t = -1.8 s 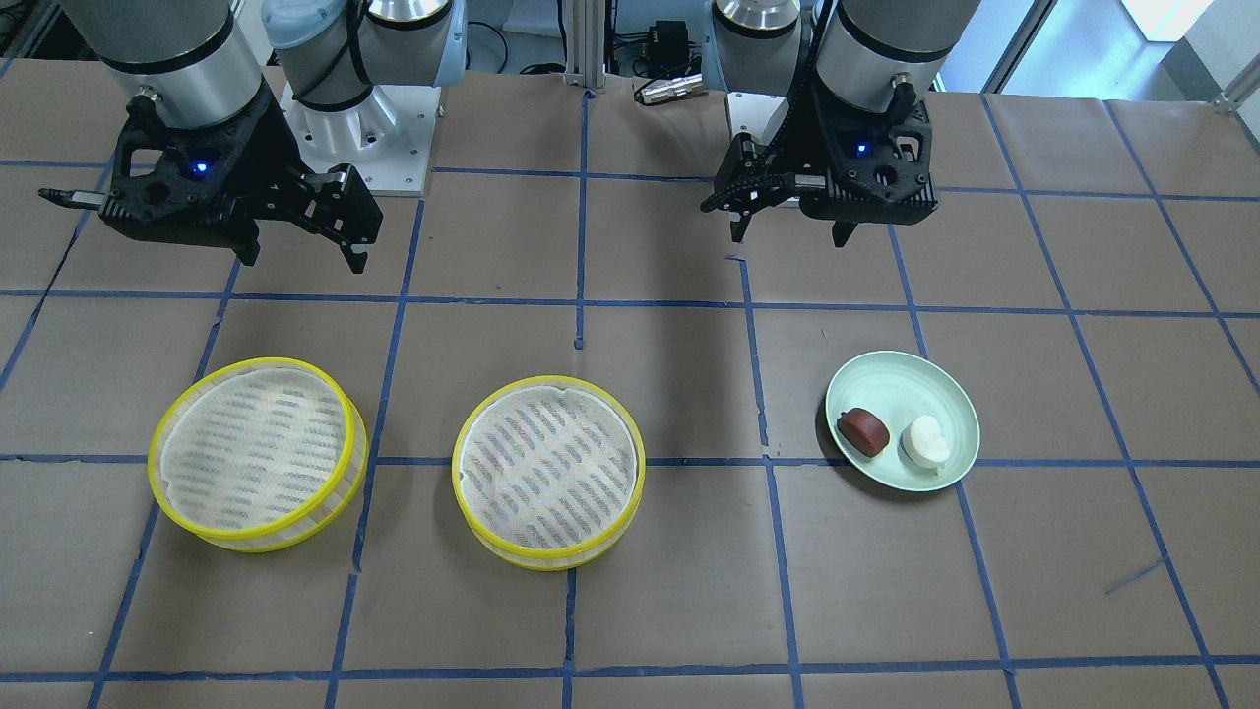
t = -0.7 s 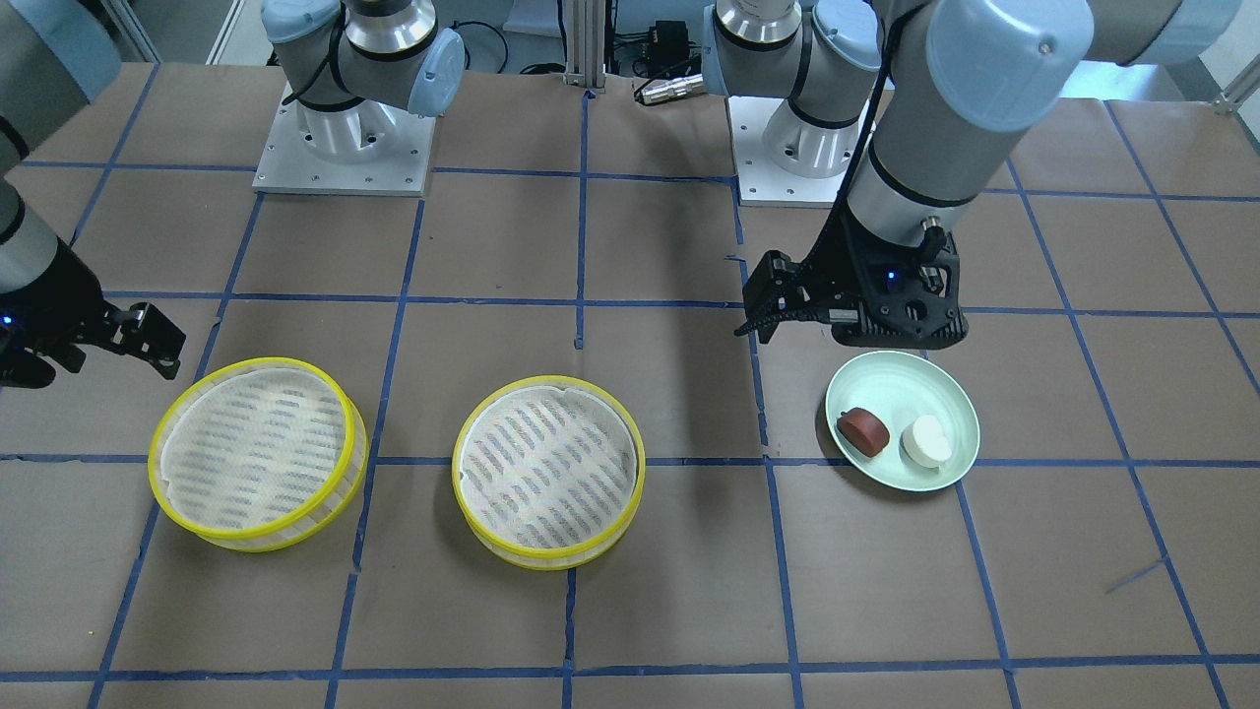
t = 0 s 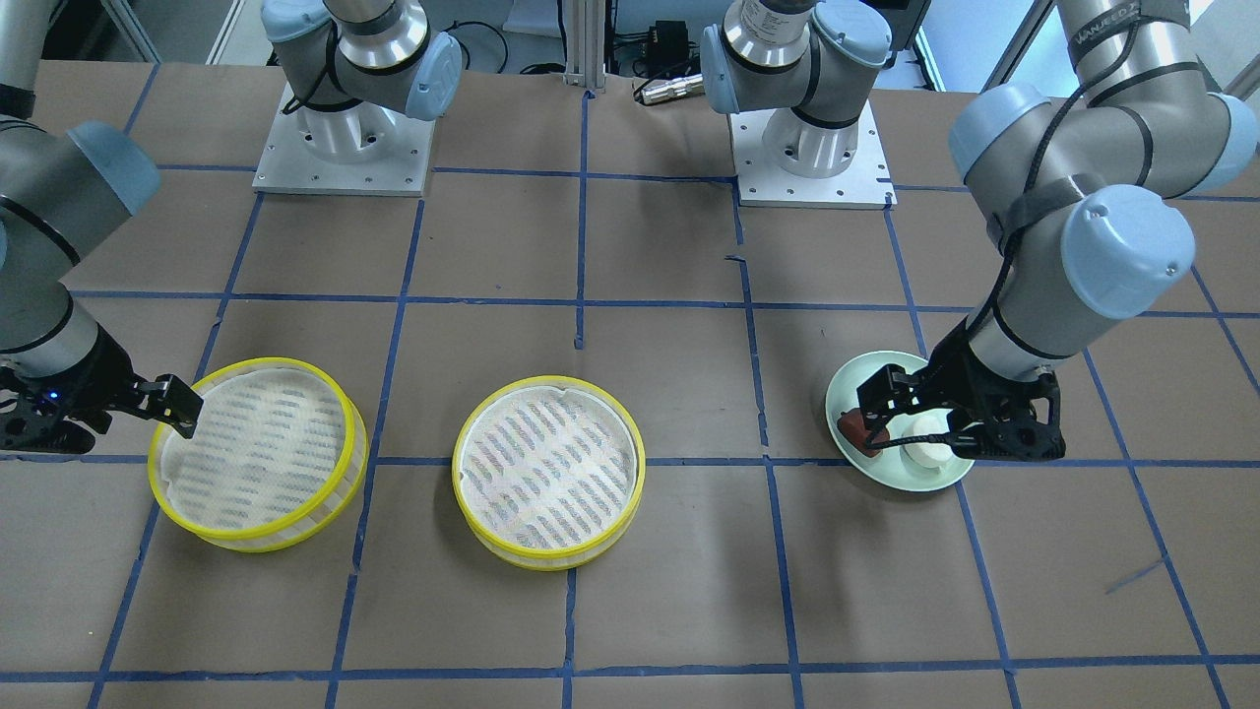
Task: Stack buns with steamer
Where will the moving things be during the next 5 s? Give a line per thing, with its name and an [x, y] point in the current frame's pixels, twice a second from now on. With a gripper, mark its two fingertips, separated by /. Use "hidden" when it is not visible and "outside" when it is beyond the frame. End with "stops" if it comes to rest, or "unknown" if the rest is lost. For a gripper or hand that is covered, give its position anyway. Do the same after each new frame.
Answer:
yellow-rimmed steamer tray: [258, 453] [258, 453] [258, 453] [258, 453] [258, 453] [263, 450] [268, 446] [255, 430] [235, 410] [231, 395] [248, 385]
white bun: [925, 441] [925, 441] [925, 441] [925, 441] [938, 439] [879, 442] [813, 446] [701, 450] [570, 454] [541, 460] [539, 465]
robot's left gripper: [945, 425]/[868, 422] [977, 453]/[904, 451] [966, 440]/[903, 443] [947, 436]/[899, 444] [930, 443]/[925, 444] [943, 431]/[938, 432] [761, 439]/[756, 440] [594, 448]/[589, 449] [575, 458]/[552, 464] [593, 450]/[532, 464] [596, 443]/[530, 456]
robot's right gripper: [188, 429]/[109, 425] [209, 437]/[136, 436] [209, 436]/[137, 438] [207, 436]/[141, 438] [198, 439]/[154, 440] [184, 440]/[169, 440] [175, 438]/[167, 438] [152, 425]/[143, 425] [135, 403]/[126, 403] [125, 377]/[116, 377] [130, 373]/[121, 372]

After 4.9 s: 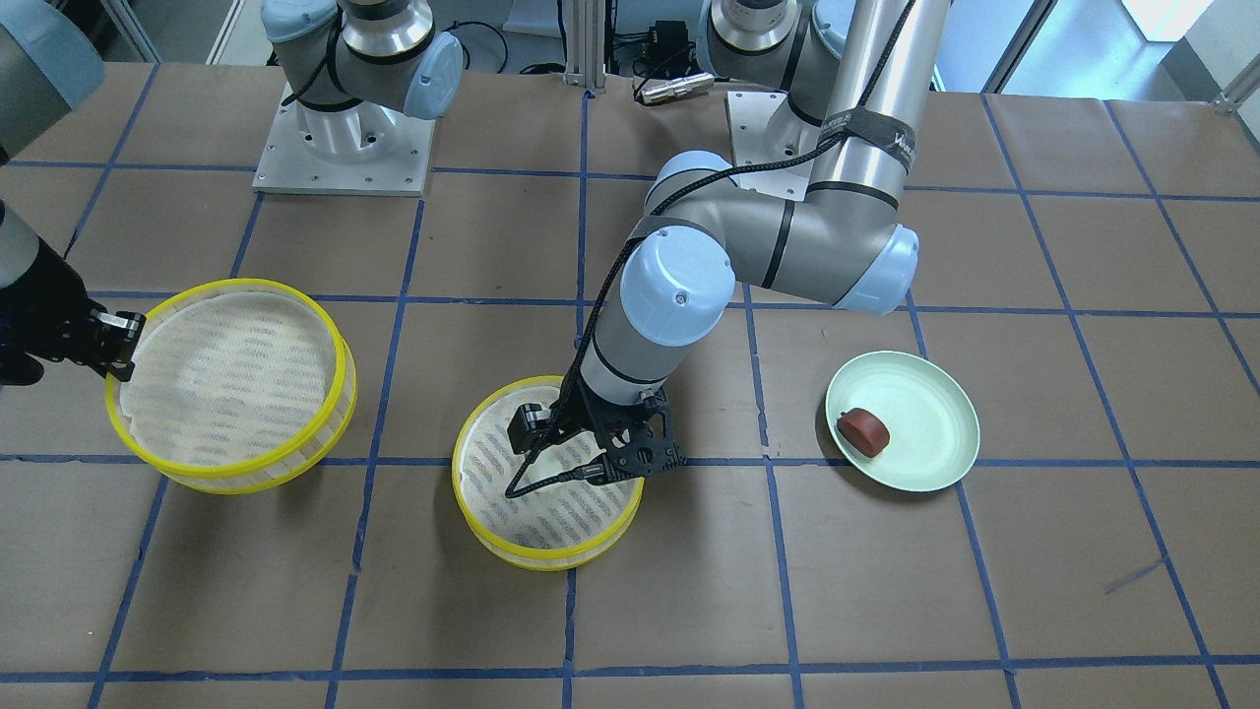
yellow-rimmed steamer tray: [232, 384] [334, 393] [431, 403] [477, 420] [522, 437] [541, 446] stops
robot's left gripper: [596, 444]/[530, 458] [677, 438]/[601, 451] [863, 402]/[779, 405] [897, 395]/[817, 399] [895, 396]/[816, 400] [895, 398]/[816, 402] [893, 400]/[815, 404] [893, 401]/[815, 406] [898, 393]/[817, 398] [888, 403]/[810, 409] [898, 445]/[823, 452]
robot's right gripper: [128, 373]/[119, 373] [180, 378]/[171, 377] [338, 383]/[329, 382] [427, 412]/[419, 411] [443, 415]/[436, 414] [451, 421]/[443, 420] [452, 424]/[444, 422] [465, 422]/[437, 417] [447, 395]/[368, 384] [397, 385]/[315, 370] [383, 382]/[300, 366]

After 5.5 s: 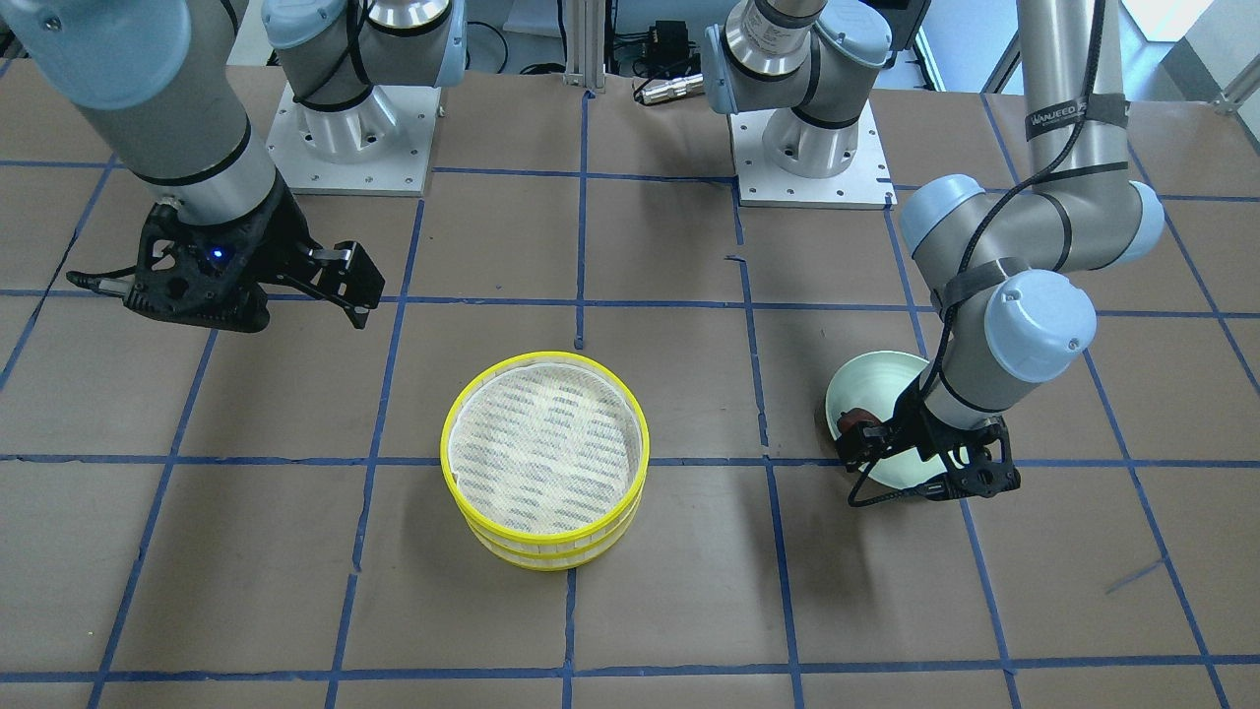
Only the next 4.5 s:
brown bun: [862, 429] [869, 434] [875, 438] [796, 437] [697, 434] [605, 433] [585, 457] [569, 477] stops
robot's left gripper: [918, 454]/[850, 464] [909, 434]/[850, 447] [888, 435]/[861, 442] [885, 440]/[878, 442] [778, 425]/[771, 427] [607, 441]/[600, 442] [567, 467]/[547, 471] [613, 445]/[532, 455] [827, 368]/[738, 369] [912, 282]/[819, 286]
robot's right gripper: [361, 322]/[269, 310] [351, 286]/[256, 275] [350, 283]/[255, 272] [345, 283]/[250, 271] [333, 277]/[236, 265] [336, 277]/[237, 265] [337, 278]/[239, 266] [333, 279]/[234, 267] stops

